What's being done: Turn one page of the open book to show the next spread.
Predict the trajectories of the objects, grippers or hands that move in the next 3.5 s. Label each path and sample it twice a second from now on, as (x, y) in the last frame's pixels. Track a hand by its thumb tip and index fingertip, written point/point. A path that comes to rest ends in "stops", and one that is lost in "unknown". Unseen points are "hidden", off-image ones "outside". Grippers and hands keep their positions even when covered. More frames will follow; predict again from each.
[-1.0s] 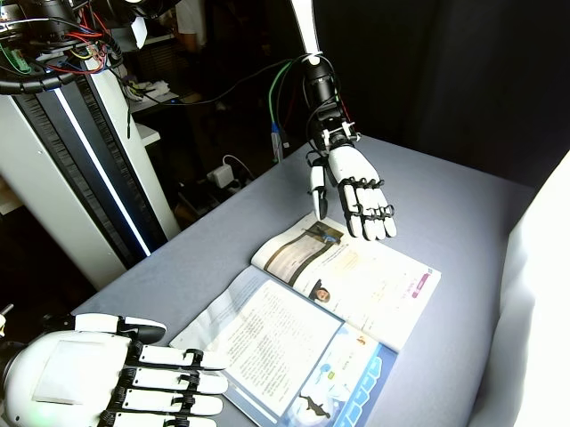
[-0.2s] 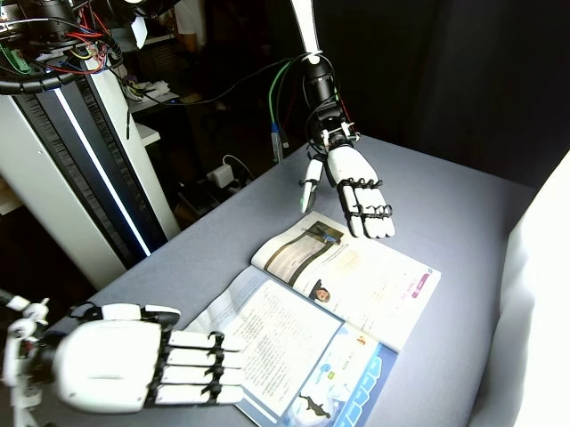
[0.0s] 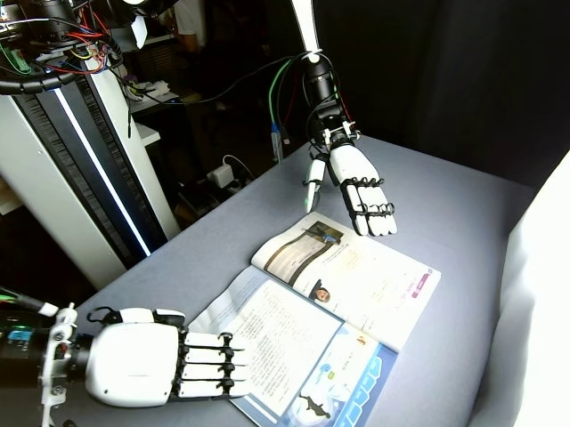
printed book page: (287, 358) (294, 355) (316, 340) (345, 286) (353, 270) (352, 271) (346, 277) (345, 280)
left white robot hand: (184, 318)/(249, 342) (196, 324)/(259, 348) (226, 303)/(289, 326) (260, 245)/(317, 247) (257, 180)/(315, 155) (237, 151)/(285, 120) (224, 187)/(285, 182) (192, 257)/(256, 272)
right white robot hand: (308, 212)/(362, 234) (312, 210)/(362, 230) (320, 211)/(363, 229) (309, 207)/(361, 232) (312, 206)/(360, 230) (321, 206)/(369, 226) (333, 197)/(385, 205) (328, 187)/(385, 188)

